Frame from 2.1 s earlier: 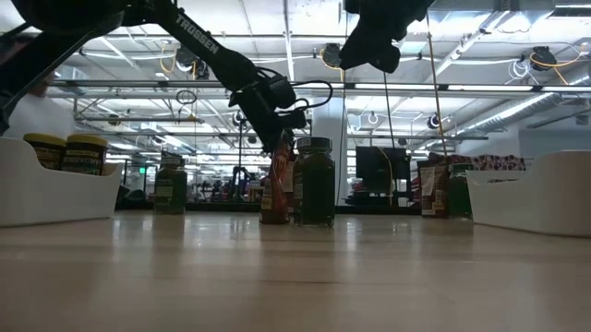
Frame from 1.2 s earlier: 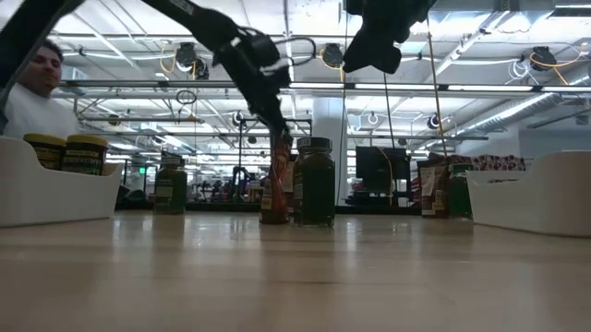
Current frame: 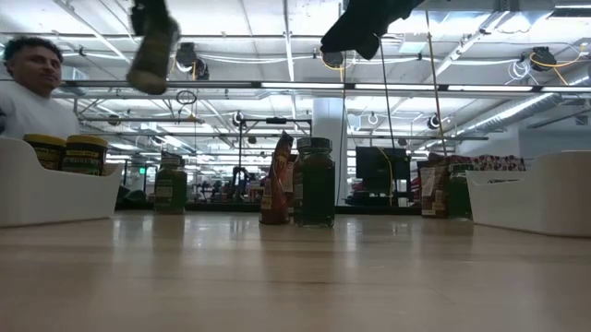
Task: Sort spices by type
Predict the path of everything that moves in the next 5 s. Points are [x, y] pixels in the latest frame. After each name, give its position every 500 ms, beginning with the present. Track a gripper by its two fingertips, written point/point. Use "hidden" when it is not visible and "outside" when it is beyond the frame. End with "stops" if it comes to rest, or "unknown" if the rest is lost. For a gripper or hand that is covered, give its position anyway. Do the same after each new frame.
dark spice jar with yellow lid: [152, 58] [84, 90] [68, 121] [73, 139] [77, 151] [74, 157] [70, 167] stops
robot's left gripper: [168, 51]/[167, 29] [108, 80]/[108, 61] [83, 117]/[75, 108] [93, 122]/[87, 116] [97, 134]/[90, 132] [95, 140]/[86, 137] [93, 141]/[82, 138] [97, 125]/[84, 118] [138, 83]/[132, 68] [198, 59]/[204, 42] [225, 70]/[231, 52]
robot's right gripper: [321, 43]/[321, 49] [314, 31]/[314, 37] [314, 32]/[314, 37] [314, 33]/[314, 38] [316, 35]/[316, 40] [317, 37]/[317, 42] [317, 37]/[317, 42] [317, 37]/[317, 42] [318, 43]/[318, 48] [339, 79]/[341, 83] [393, 107]/[404, 109]

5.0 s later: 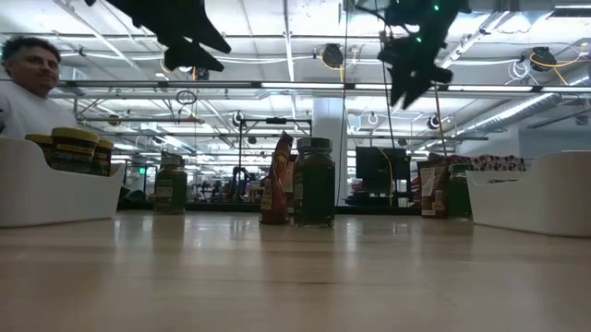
dark spice jar with yellow lid: hidden hidden hidden hidden hidden hidden hidden hidden [435, 169] [404, 144] [375, 131]
robot's right gripper: [393, 107]/[404, 109] [419, 137]/[437, 136] [428, 163]/[445, 162] [436, 178]/[454, 176] [440, 181]/[459, 179] [447, 181]/[465, 179] [446, 181]/[463, 179] [440, 178]/[457, 176] [424, 156]/[439, 156] [396, 130]/[410, 132] [368, 116]/[382, 121]

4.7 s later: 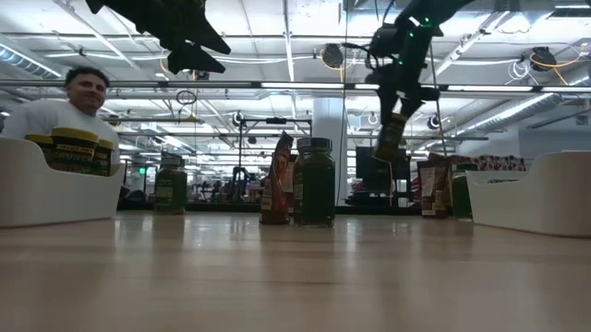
dark spice jar with yellow lid: [390, 137] [366, 127] [356, 120] [363, 140] [369, 160] [371, 171] [373, 183] stops
robot's left gripper: [226, 71]/[230, 53] [226, 71]/[230, 51] [226, 71]/[230, 51] [227, 70]/[231, 50] [236, 77]/[239, 56] [241, 77]/[244, 54] [241, 77]/[244, 54] [242, 77]/[244, 55] [296, 86]/[301, 64] [365, 103]/[374, 90] [381, 123]/[395, 113]
robot's right gripper: [383, 123]/[397, 126] [360, 111]/[373, 116] [352, 102]/[366, 109] [362, 126]/[377, 131] [360, 144]/[376, 148] [362, 165]/[379, 168] [358, 160]/[378, 164] [340, 118]/[358, 126] [363, 56]/[380, 67] [396, 38]/[413, 48] [404, 49]/[418, 56]

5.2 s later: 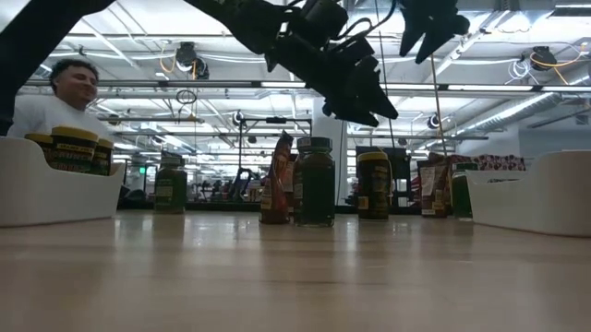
dark spice jar with yellow lid: [373, 185] [373, 185] [373, 185] [373, 182] [372, 164] [324, 101] [233, 51] [139, 57] [100, 65] [76, 70] [51, 75]
robot's left gripper: [378, 124]/[397, 116] [378, 142]/[398, 137] [377, 169]/[399, 167] [377, 170]/[395, 168] [376, 152]/[389, 150] [333, 87]/[344, 78] [248, 36]/[259, 20] [144, 58]/[159, 45] [103, 57]/[114, 47] [73, 79]/[84, 71] [70, 73]/[73, 59]
robot's right gripper: [402, 57]/[417, 63] [400, 46]/[414, 55] [402, 44]/[416, 53] [403, 47]/[418, 55] [403, 47]/[417, 55] [403, 47]/[417, 54] [391, 35]/[402, 46] [376, 37]/[390, 51] [360, 43]/[376, 58] [349, 49]/[366, 65] [346, 50]/[363, 66]

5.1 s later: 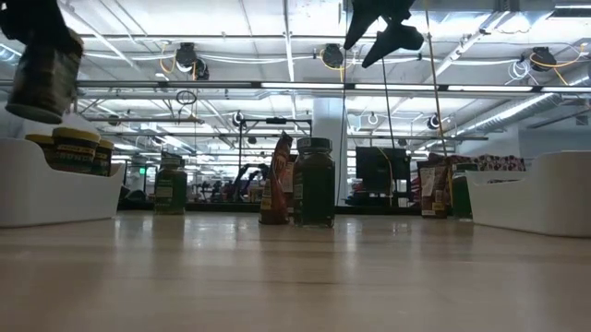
dark spice jar with yellow lid: [46, 76] [26, 89] [31, 131] [31, 135] [26, 158] [20, 165] stops
robot's left gripper: [70, 71]/[71, 55] [50, 82]/[44, 71] [49, 117]/[51, 115] [49, 121]/[53, 117] [40, 142]/[49, 146] [42, 142]/[53, 146] [40, 135]/[48, 138] [66, 95]/[74, 96] [76, 68]/[67, 46] [43, 72]/[33, 62] [141, 51]/[141, 51]

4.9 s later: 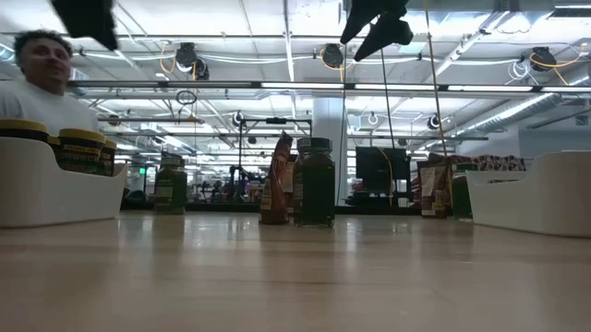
robot's left gripper: [117, 52]/[117, 51] [209, 57]/[209, 56] [199, 94]/[205, 88] [199, 122]/[193, 120] [197, 141]/[182, 141] [194, 148]/[178, 148] [191, 150]/[177, 150] [192, 150]/[172, 151] [185, 162]/[164, 163] stops
robot's right gripper: [343, 44]/[356, 59] [355, 57]/[364, 67] [359, 65]/[366, 73] [346, 57]/[358, 69] stops

